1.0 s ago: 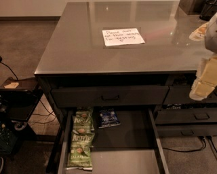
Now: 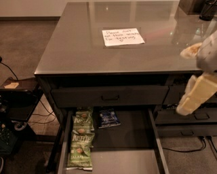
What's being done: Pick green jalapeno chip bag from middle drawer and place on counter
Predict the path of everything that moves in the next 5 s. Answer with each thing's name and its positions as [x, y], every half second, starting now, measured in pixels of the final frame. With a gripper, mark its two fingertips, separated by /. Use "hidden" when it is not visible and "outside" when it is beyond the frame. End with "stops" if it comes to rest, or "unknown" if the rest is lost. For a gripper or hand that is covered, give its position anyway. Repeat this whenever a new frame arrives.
robot gripper with yellow fingers: [180, 113]/[181, 54] [155, 128]/[160, 74] [132, 140]/[139, 91] [122, 147]/[129, 103] [119, 149]/[125, 106] [112, 151]/[117, 110] [101, 151]/[107, 113] [96, 152]/[104, 117] [94, 153]/[103, 119] [91, 153]/[97, 121] [86, 150]/[91, 124]

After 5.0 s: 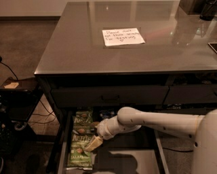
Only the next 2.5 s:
robot gripper with yellow fingers: [86, 150]/[91, 124] [86, 149]/[90, 125] [85, 149]/[89, 127] [86, 147]/[89, 131] [86, 143]/[88, 136] [86, 143]/[87, 137]

